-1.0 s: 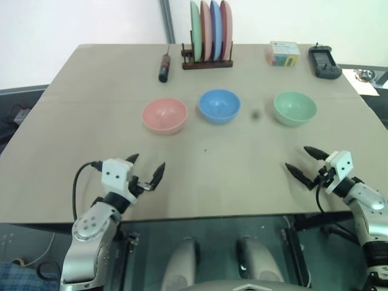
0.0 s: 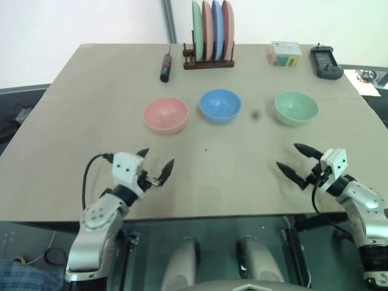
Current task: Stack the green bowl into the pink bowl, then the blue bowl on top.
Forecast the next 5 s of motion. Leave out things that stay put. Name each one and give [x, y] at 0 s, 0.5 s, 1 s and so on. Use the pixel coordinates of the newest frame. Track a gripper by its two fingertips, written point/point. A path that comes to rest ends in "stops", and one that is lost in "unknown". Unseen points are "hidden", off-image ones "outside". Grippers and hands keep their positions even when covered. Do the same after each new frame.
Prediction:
pink bowl: [166, 116] [166, 116] [167, 113] [183, 122] [209, 135] [223, 144] [229, 148] stops
green bowl: [296, 109] [296, 109] [296, 109] [296, 109] [296, 109] [296, 109] [296, 109] [295, 108] [293, 107] [286, 106] [255, 106]
left gripper: [149, 148]/[175, 158] [164, 124]/[189, 133] [173, 122]/[187, 132] [191, 129]/[201, 138] [208, 136]/[218, 152] [214, 134]/[226, 158] [188, 139]/[205, 162] [164, 152]/[184, 171] [171, 153]/[190, 174] [176, 152]/[194, 175] [174, 150]/[193, 173]
right gripper: [294, 144]/[276, 161] [264, 133]/[249, 157] [265, 133]/[249, 158] [266, 136]/[250, 159] [269, 136]/[252, 159] [272, 136]/[255, 159] [283, 119]/[266, 141] [288, 105]/[273, 124] [284, 110]/[274, 123] [278, 114]/[270, 123] [255, 121]/[247, 130]

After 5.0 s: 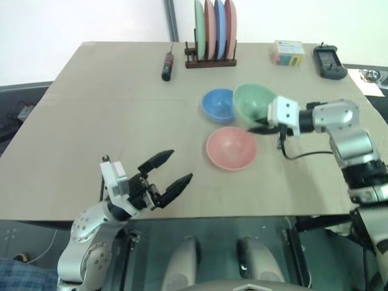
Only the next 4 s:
green bowl: [255, 106] [233, 138] [230, 147] stops
blue bowl: [219, 106] [219, 106] [219, 106] [219, 106] [219, 98] [215, 79] [220, 89] [225, 116] [230, 142]
left gripper: [174, 150]/[193, 173] [170, 142]/[190, 162] [161, 137]/[184, 156] [148, 140]/[173, 155] [144, 139]/[170, 154] [146, 136]/[172, 152] [153, 138]/[176, 156] [153, 145]/[174, 163] [153, 152]/[172, 170]
right gripper: [255, 121]/[247, 130] [231, 128]/[232, 148] [229, 108]/[229, 133] [221, 109]/[222, 122] [218, 109]/[219, 117] [215, 101]/[214, 106] [234, 107]/[232, 117] [259, 121]/[255, 137] [285, 135]/[279, 157]

